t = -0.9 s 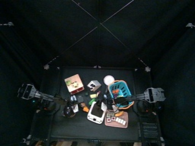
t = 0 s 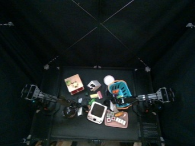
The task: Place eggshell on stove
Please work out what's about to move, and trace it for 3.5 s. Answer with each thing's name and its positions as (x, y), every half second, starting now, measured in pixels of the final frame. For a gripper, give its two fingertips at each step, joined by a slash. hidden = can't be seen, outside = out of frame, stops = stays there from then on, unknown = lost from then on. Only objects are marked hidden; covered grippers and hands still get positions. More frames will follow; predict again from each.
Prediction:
brown eggshell: (88, 107) (92, 110) (95, 112) stops
left gripper: (88, 109)/(90, 106) (92, 112)/(93, 108) (95, 114)/(96, 110) (95, 114)/(96, 111) (95, 114)/(96, 110) (95, 114)/(96, 109) (94, 114)/(96, 108) (94, 114)/(95, 107)

